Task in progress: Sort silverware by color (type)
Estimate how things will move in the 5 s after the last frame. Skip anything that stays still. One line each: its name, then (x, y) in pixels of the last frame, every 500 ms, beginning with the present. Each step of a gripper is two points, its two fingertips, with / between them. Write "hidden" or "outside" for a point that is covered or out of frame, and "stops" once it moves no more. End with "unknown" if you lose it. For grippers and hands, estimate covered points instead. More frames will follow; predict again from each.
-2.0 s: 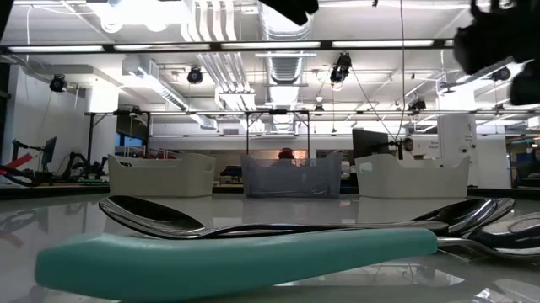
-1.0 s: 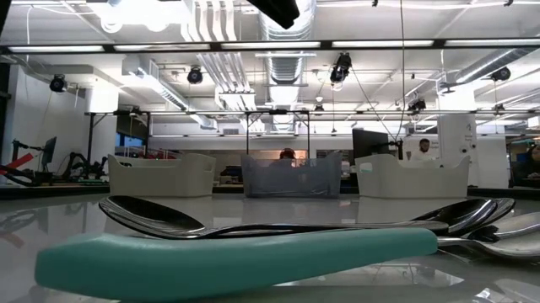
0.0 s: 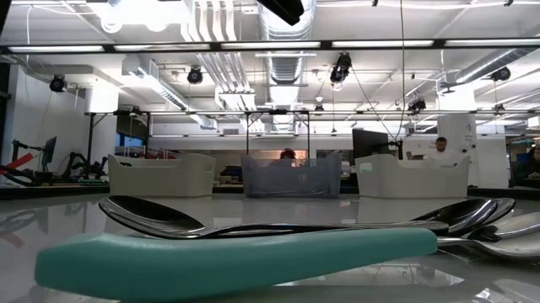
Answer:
teal-handled spoon: hidden (530, 82) (480, 56) (431, 30) (399, 14) (397, 11) (391, 8) (393, 7) (397, 5) (380, 7) (300, 82)
robot's left gripper: (294, 23)/(297, 17) (308, 16)/(319, 5) outside outside outside outside outside outside outside outside (307, 66)/(307, 66)
robot's right gripper: outside outside (423, 31)/(423, 31) (403, 7)/(403, 7) (392, 7)/(393, 7) (391, 5)/(391, 5) outside outside outside outside outside

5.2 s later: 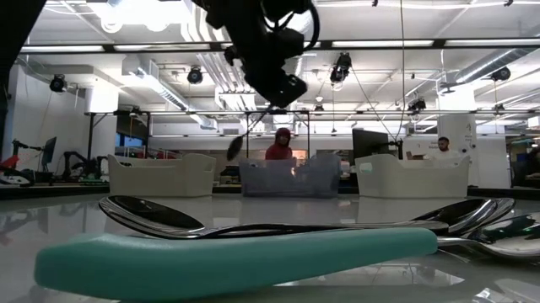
teal-handled spoon: (262, 119) (214, 100) (173, 120) (163, 133) (155, 144) hidden hidden hidden hidden hidden hidden
robot's left gripper: (279, 101)/(279, 101) (234, 91)/(234, 91) (194, 116)/(194, 116) (178, 135)/(178, 135) (180, 137)/(181, 140) (217, 115)/(222, 118) (284, 55)/(294, 48) (274, 29)/(286, 23) (275, 26)/(285, 21) stops
robot's right gripper: outside (375, 4)/(383, 6) (378, 12)/(386, 14) (378, 15)/(386, 16) (378, 15)/(386, 17) (385, 32)/(387, 36) outside/(536, 118) outside outside outside (517, 138)/(517, 138)

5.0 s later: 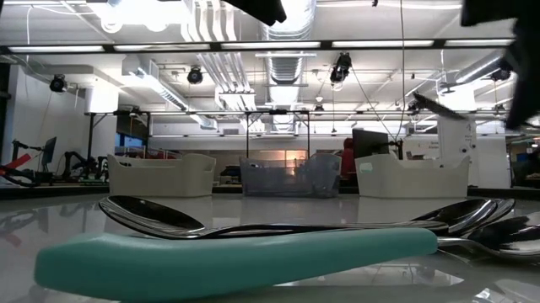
all-metal spoon: (491, 123) (354, 99) (303, 126) (292, 157) (292, 187) (292, 187) (292, 187) (292, 187) (292, 187) hidden hidden
robot's left gripper: (273, 23)/(281, 21) (277, 5)/outside outside outside outside outside (226, 18)/outside (235, 67)/(236, 34) (263, 184)/(258, 184) (307, 203)/(306, 216) (291, 205)/(289, 218)
robot's right gripper: (517, 138)/(517, 138) (349, 96)/(349, 96) (301, 122)/(301, 122) (288, 147)/(288, 147) (292, 134)/(298, 133) (322, 93)/(324, 98) (394, 5)/(384, 22) outside outside (531, 10)/(502, 31) (538, 73)/(514, 84)

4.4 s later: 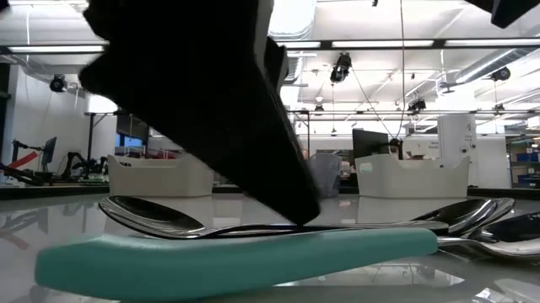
all-metal spoon: (262, 223) (263, 223) (264, 223) (250, 219) (251, 167) (280, 146) (303, 122) (285, 119) (285, 144) (286, 172) (287, 189)
all-metal spoon: (371, 226) (371, 226) (371, 226) (359, 225) (346, 174) (346, 153) (340, 126) (306, 121) (302, 145) (299, 173) (297, 190)
robot's left gripper: (314, 198)/(314, 210) (294, 202)/(292, 215) (295, 233)/(299, 246) (295, 248)/(296, 249) (297, 175)/(297, 175) (297, 170)/(297, 170) (326, 113)/(326, 113) (291, 123)/(291, 123) (292, 142)/(292, 142) (295, 141)/(298, 141) (268, 117)/(265, 107)
robot's right gripper: (529, 0)/(500, 23) (538, 64)/(513, 76) (538, 77)/(515, 88) (538, 77)/(515, 87) (530, 77)/(507, 86) (530, 78)/(507, 87) (529, 78)/(507, 87) (528, 81)/(506, 90) (506, 85)/(487, 92) (506, 87)/(487, 93) (513, 114)/(495, 117)

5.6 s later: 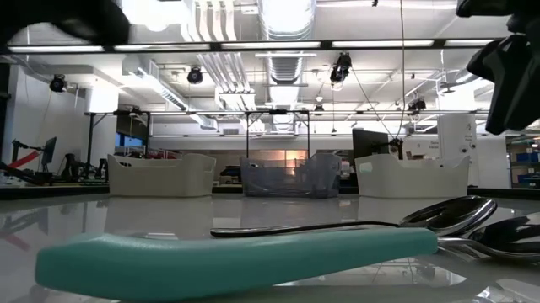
all-metal spoon: hidden hidden hidden (7, 238) (163, 126) (281, 92) (294, 131) (290, 171) (289, 187) stops
robot's left gripper: outside outside outside outside (114, 143)/(114, 143) (284, 93)/(284, 93) (296, 132)/(296, 132) (293, 148)/(295, 149) (343, 93)/(343, 86) (332, 86)/(328, 73) (296, 191)/(292, 185)
robot's right gripper: (512, 129)/(496, 133) (508, 116)/(492, 124) (512, 116)/(496, 124) (512, 115)/(496, 123) (512, 115)/(495, 123) (512, 114)/(494, 122) (515, 118)/(496, 124) (516, 118)/(496, 125) (516, 118)/(496, 125) (535, 119)/(514, 128) outside/(523, 129)

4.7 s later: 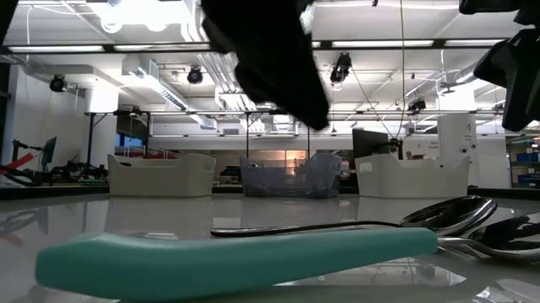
teal-handled spoon: (359, 227) (359, 227) (359, 227) (343, 190) (291, 126) (223, 95) (180, 107) (163, 141) (160, 154) hidden hidden
robot's left gripper: (323, 120)/(322, 108) (300, 198)/(297, 195) (310, 255)/(310, 262) (313, 259)/(314, 259) (282, 127)/(282, 127) (216, 87)/(216, 87) (183, 108)/(183, 108) (164, 139)/(164, 139) (179, 145)/(182, 146) (264, 65)/(265, 55) outside
robot's right gripper: (535, 119)/(515, 128) outside/(523, 128) outside/(522, 128) outside/(522, 128) outside/(522, 128) outside/(522, 128) (519, 117)/(501, 125) (503, 115)/(489, 123) (501, 115)/(487, 122) (487, 108)/(475, 116) outside/(504, 90)

